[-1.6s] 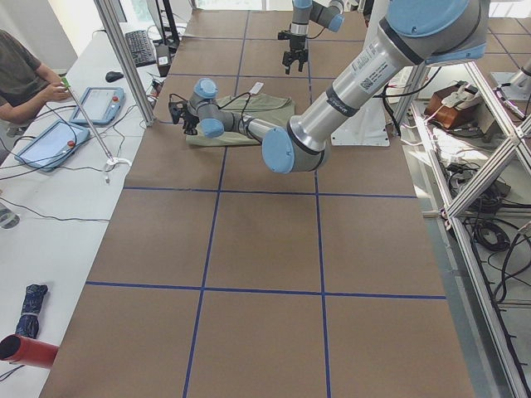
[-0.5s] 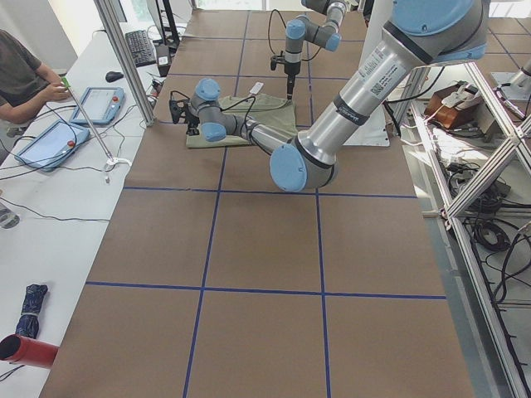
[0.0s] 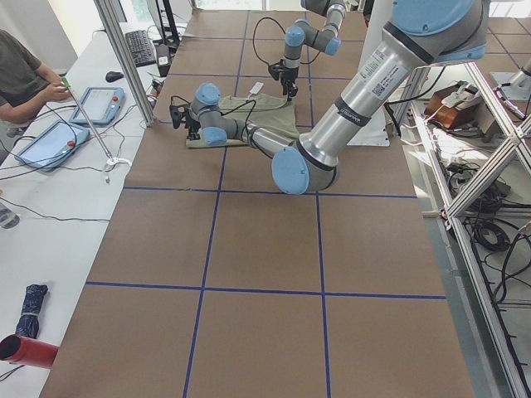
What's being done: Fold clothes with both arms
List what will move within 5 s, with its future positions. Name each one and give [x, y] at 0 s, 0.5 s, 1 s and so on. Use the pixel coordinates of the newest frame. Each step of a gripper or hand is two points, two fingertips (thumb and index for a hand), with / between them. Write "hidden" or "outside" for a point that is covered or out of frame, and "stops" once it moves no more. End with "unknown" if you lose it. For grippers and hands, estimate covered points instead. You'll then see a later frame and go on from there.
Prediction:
robot's right gripper: [290, 102]/[285, 96] [289, 105]/[286, 101] [287, 103]/[287, 103] [286, 96]/[286, 96] [293, 96]/[291, 93] [294, 98]/[289, 88] [287, 100]/[294, 92] [285, 104]/[296, 98] [285, 106]/[295, 100] [287, 106]/[293, 103] [289, 105]/[291, 104]

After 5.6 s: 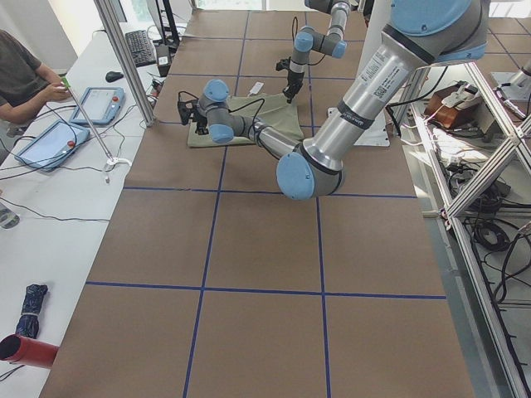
robot's left gripper: [197, 132]/[195, 122] [238, 129]/[234, 119] [283, 136]/[277, 127] [310, 142]/[303, 134] [311, 141]/[305, 134] [308, 139]/[303, 133] [304, 130]/[303, 130] [307, 108]/[306, 108] [270, 103]/[269, 103] [238, 113]/[238, 113] [215, 130]/[213, 126]
robot's right gripper: [289, 104]/[290, 103] [295, 104]/[296, 103] [298, 101]/[299, 101] [299, 101]/[300, 100] [299, 101]/[300, 100] [299, 101]/[300, 100] [300, 101]/[301, 100] [302, 86]/[303, 86] [273, 84]/[274, 84] [246, 87]/[248, 87] [229, 97]/[232, 96]

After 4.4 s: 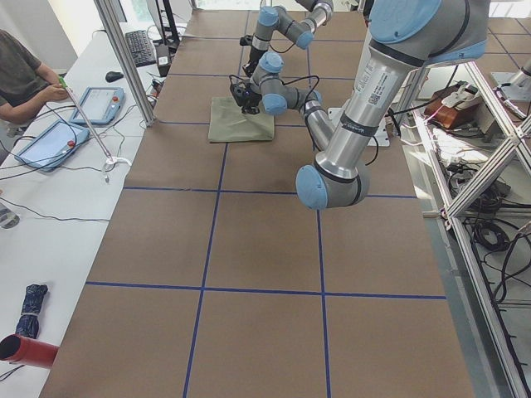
reacher stick with green handle: [90, 125] [90, 125] [90, 125] [89, 125] [89, 125] [88, 126] [87, 127] [85, 129] [83, 131] stops
human hand on the left: [64, 86]/[70, 92] [64, 86]/[70, 92] [64, 86]/[70, 92] [63, 86]/[69, 92] [62, 85]/[68, 92] [60, 84]/[67, 92] [57, 84]/[65, 92] [55, 85]/[62, 92] [53, 86]/[59, 93] stops
human hand on the right: [59, 80]/[64, 83] [59, 80]/[64, 83] [59, 80]/[64, 83] [59, 80]/[64, 83] [59, 80]/[64, 84] [60, 83]/[66, 87] [63, 87]/[70, 92] stops
robot's left gripper: [243, 112]/[243, 111] [221, 124]/[221, 123] [194, 141]/[192, 131] [191, 144]/[190, 133] [198, 164]/[200, 152] [193, 202]/[200, 189] [195, 248]/[204, 232] [208, 268]/[220, 242] [212, 268]/[224, 241] [213, 260]/[225, 233] [214, 248]/[226, 222]
robot's right gripper: [250, 85]/[252, 85] [234, 95]/[236, 95] [212, 94]/[218, 89] [206, 75]/[213, 68] [214, 52]/[220, 46] [234, 32]/[236, 26] [251, 23]/[251, 18] [257, 15]/[257, 9] [259, 12]/[259, 6] stops

